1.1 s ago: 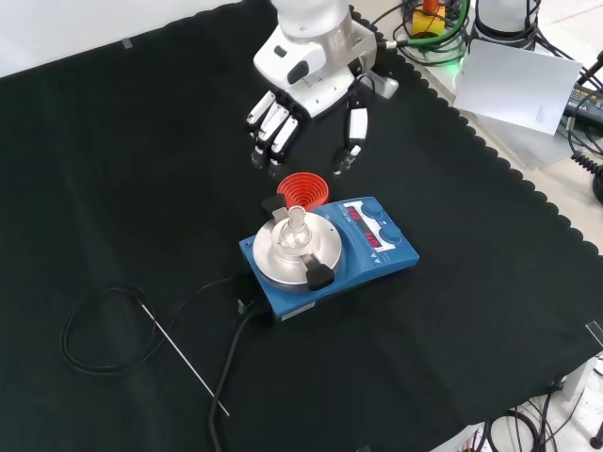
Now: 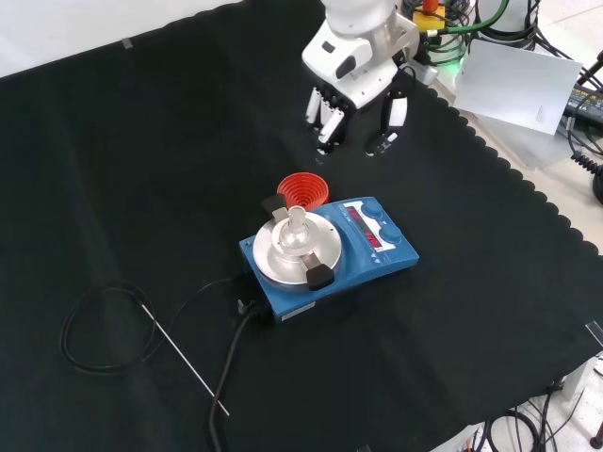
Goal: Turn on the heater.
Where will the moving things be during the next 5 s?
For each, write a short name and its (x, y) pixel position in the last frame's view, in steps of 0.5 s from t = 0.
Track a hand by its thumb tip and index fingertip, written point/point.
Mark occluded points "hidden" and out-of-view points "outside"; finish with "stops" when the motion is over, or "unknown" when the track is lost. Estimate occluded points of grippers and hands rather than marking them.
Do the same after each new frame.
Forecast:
white and black five-fingered robot hand: (369, 153)/(319, 161) (382, 147)/(343, 161) (395, 154)/(355, 174) (399, 161)/(361, 183) (414, 176)/(379, 202) (424, 185)/(392, 216) (423, 188)/(390, 218) (423, 192)/(391, 225) stops

